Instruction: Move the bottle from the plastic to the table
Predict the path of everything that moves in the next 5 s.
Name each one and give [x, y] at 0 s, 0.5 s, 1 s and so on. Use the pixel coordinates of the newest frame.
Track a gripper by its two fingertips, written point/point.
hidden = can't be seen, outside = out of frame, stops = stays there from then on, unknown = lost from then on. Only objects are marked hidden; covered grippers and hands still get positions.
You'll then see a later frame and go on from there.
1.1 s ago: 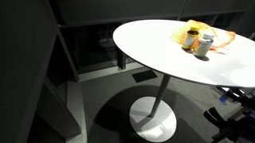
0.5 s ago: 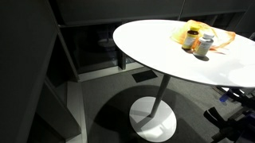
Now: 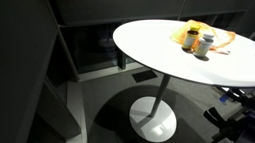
white cylindrical bottle: [208, 43] [208, 43] [208, 43] [208, 43] [208, 43] [208, 43] [208, 43] [208, 43] [208, 43] [209, 42] [210, 38]
gripper: outside outside outside outside outside [230, 12]/[238, 17] [217, 26]/[225, 31] [211, 35]/[220, 41] [207, 39]/[215, 45] [206, 44]/[211, 47] [211, 38]/[214, 41]

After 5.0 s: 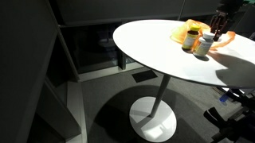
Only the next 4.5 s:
white cylindrical bottle: [210, 38] [225, 30] [232, 27] [227, 28] [221, 29] [211, 33] [196, 41] [186, 48] [185, 51] [185, 51]
gripper: [211, 38]/[214, 41] [229, 30]/[233, 33] [236, 28]/[242, 31] [236, 28]/[243, 31] [227, 29]/[236, 33] [210, 29]/[219, 34] [191, 37]/[199, 41] [185, 43]/[195, 48] [186, 36]/[200, 43] [199, 23]/[206, 30]

